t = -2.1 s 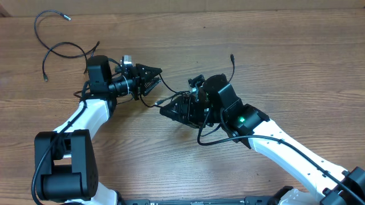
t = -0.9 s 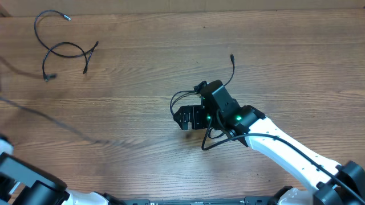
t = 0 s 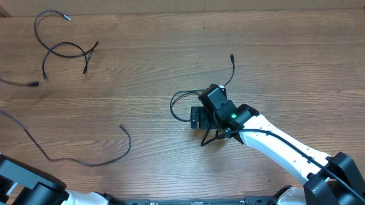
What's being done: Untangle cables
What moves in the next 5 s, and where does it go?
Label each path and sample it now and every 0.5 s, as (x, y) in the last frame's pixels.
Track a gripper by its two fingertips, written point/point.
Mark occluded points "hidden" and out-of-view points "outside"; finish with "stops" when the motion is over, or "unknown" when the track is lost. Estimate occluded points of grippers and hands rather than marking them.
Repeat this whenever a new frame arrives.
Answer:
long thin black cable: (52, 136) (46, 123) (42, 127) (40, 130) (40, 130) (40, 130) (31, 128) (26, 126) stops
robot's left gripper: outside outside outside (28, 78)/(48, 54) (64, 120)/(84, 100) (77, 121)/(79, 120) (39, 92)/(39, 92) outside/(1, 106) (52, 95)/(72, 73) (139, 86)/(165, 79) (177, 88)/(197, 103)
robot's right gripper: (193, 116)/(219, 116) (192, 115)/(219, 115) (189, 112)/(215, 112) (188, 110)/(214, 110) (190, 113)/(216, 113) (189, 113)/(215, 113) (189, 113)/(215, 113) (191, 115)/(217, 115) (207, 106)/(235, 110) (263, 105)/(290, 123) (263, 109)/(290, 127)

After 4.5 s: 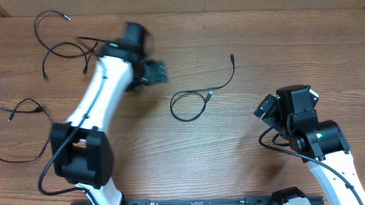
short looped black USB cable: (201, 94) (201, 94) (201, 94) (199, 94) (190, 92) (129, 95) (99, 99) (96, 101) stops
robot's left gripper: (139, 86)/(165, 79) (177, 88)/(197, 103) (178, 81)/(191, 102) (192, 88)/(197, 97) (178, 91)/(178, 91) (107, 74)/(107, 74) (95, 92)/(95, 92) (57, 95)/(88, 93) (72, 85)/(104, 83) (80, 127)/(115, 125) (93, 154)/(124, 148)

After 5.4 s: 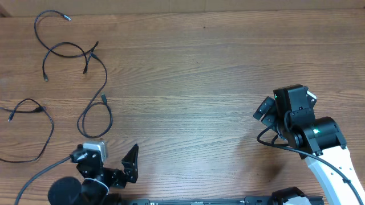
robot's left gripper: (105, 140)/(137, 144) (109, 122)/(139, 128) (102, 122)/(129, 119) stops
robot's right gripper: (263, 109)/(289, 127) (263, 109)/(289, 127) (263, 109)/(289, 127) (263, 109)/(289, 127) (263, 109)/(289, 127) (263, 106)/(289, 124) (277, 94)/(298, 113) (280, 83)/(296, 98) (296, 96)/(309, 110) (287, 109)/(300, 121) (287, 109)/(300, 120)

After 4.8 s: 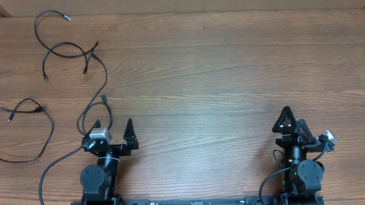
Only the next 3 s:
robot's right gripper: (287, 109)/(300, 120) (279, 110)/(302, 118) (267, 114)/(299, 114) stops

